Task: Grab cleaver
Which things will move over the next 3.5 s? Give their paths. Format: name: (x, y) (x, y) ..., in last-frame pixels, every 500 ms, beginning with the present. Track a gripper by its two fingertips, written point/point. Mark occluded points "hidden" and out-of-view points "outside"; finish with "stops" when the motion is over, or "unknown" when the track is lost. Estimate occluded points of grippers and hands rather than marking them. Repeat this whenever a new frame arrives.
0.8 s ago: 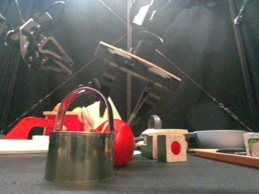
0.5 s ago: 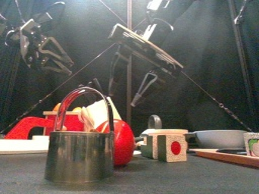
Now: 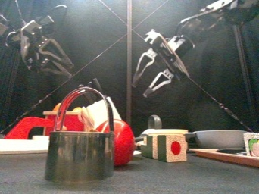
left gripper: (73, 66)/(71, 77) (82, 71)/(79, 81) (85, 80)/(81, 88) (88, 85)/(84, 93) (90, 86)/(86, 95) (91, 87)/(88, 96) (93, 87)/(89, 93) (93, 87)/(91, 92)
right gripper: (133, 86)/(145, 96) (132, 96)/(135, 100) (127, 102)/(129, 105) (121, 107)/(122, 112) (115, 111)/(116, 117) stops

